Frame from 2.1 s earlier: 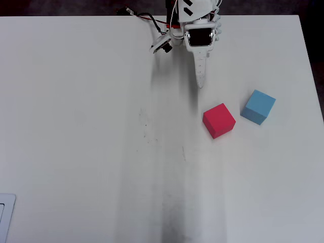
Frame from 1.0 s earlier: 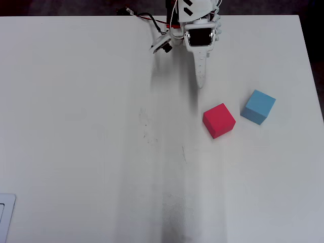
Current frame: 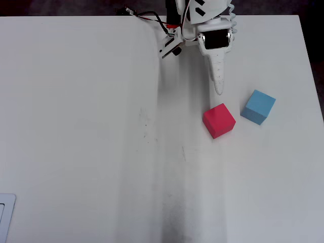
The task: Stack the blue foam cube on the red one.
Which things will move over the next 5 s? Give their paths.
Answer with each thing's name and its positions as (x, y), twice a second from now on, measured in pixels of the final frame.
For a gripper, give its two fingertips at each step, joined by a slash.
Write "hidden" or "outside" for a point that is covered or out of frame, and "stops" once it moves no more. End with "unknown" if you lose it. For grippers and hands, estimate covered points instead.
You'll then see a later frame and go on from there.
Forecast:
blue foam cube: (258, 107) (258, 107) (258, 107) (258, 107) (259, 108) (263, 110) (266, 106) (251, 99) (233, 100) (220, 108) (219, 115)
gripper: (220, 83)/(219, 89) (237, 87)/(249, 99) (247, 91)/(265, 105) (251, 99)/(266, 111) (252, 102)/(264, 112) (257, 106)/(265, 112) (265, 102)/(273, 109) (251, 92)/(256, 99) (220, 96)/(222, 104) (214, 104)/(215, 113) (216, 109)/(218, 121)

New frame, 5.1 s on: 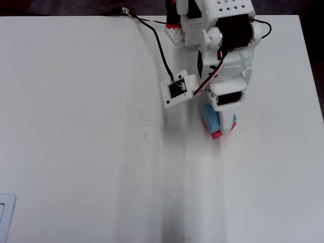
gripper: (217, 109)/(219, 123) (220, 104)/(224, 124) (225, 85)/(231, 98) (208, 76)/(209, 79) (198, 81)/(197, 81) (198, 80)/(197, 81) (198, 80)/(198, 81) (198, 81)/(197, 83) stops

